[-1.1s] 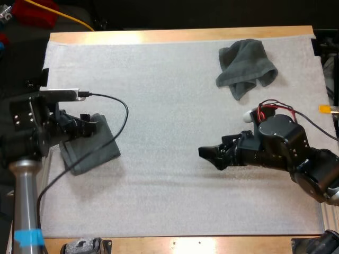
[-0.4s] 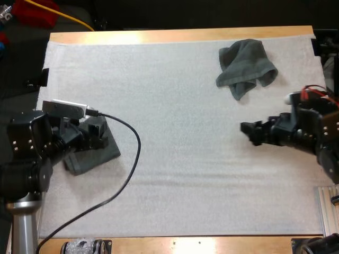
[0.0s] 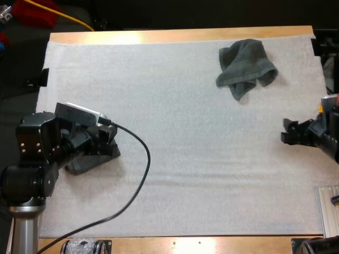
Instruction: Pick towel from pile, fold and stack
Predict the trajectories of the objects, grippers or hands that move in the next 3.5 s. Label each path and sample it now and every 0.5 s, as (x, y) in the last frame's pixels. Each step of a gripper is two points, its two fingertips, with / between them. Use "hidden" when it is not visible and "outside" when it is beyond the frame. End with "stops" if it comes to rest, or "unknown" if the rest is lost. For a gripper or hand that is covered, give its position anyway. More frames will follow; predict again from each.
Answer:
robot's left gripper: (91, 121)/(116, 125) (68, 131)/(97, 137) (59, 170)/(90, 177) (57, 205)/(89, 213) (57, 231)/(89, 240) (62, 227)/(92, 236) (68, 202)/(97, 210) (82, 190)/(108, 197)
robot's right gripper: (291, 124)/(325, 110) (301, 137)/(338, 122) (306, 157)/outside (318, 187)/outside (325, 213)/outside (318, 212)/outside (305, 187)/outside (292, 185)/(326, 174)

